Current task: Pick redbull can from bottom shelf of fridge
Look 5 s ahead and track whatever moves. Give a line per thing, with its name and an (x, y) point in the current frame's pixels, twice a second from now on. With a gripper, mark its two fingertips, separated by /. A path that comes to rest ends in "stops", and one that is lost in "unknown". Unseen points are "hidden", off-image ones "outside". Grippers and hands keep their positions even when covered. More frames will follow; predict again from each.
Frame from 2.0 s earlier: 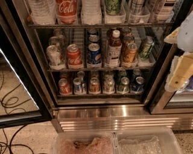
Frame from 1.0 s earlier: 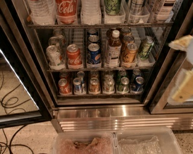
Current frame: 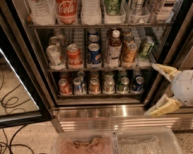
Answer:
robot gripper: (145, 114)/(153, 66) (135, 113)/(152, 71) (129, 113)/(152, 78) (126, 115)/(154, 85) (123, 116)/(154, 92) (119, 116)/(153, 96) (111, 116)/(150, 95) (101, 107)/(138, 85) (96, 110)/(131, 88) (92, 113)/(125, 91) (88, 119)/(120, 96)

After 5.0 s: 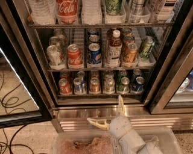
robot gripper: (88, 119)/(120, 96) (85, 124)/(116, 102) (84, 123)/(115, 103) (83, 124)/(112, 104) (81, 124)/(108, 104) (80, 125)/(108, 104) (78, 124)/(104, 103) (74, 120)/(100, 99) (71, 116)/(97, 96) (69, 112)/(94, 93) (66, 109)/(92, 91)

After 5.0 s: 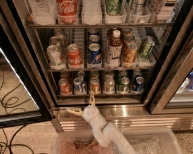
Red Bull can: (81, 79) (81, 79) (81, 79) (81, 79) (81, 79) (81, 79) (80, 79) (79, 79) (79, 79) stops
robot gripper: (66, 109)/(92, 91) (67, 106)/(89, 91) (68, 104)/(88, 91) (69, 103)/(86, 91) (70, 101)/(85, 90) (69, 93)/(85, 83) (69, 91)/(85, 80) (70, 90)/(85, 81) (71, 89)/(84, 82) (73, 88)/(83, 83) (73, 88)/(83, 83)

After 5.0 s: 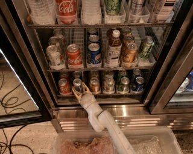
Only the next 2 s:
Red Bull can: (78, 86) (79, 85) (80, 85) (79, 90) (78, 96)
Red Bull can: (78, 79) (78, 79) (78, 80) (78, 83) (78, 85)
robot gripper: (73, 88)/(83, 83) (73, 86)/(83, 82) (74, 87)/(84, 82) (73, 94)/(83, 87) (73, 101)/(82, 92)

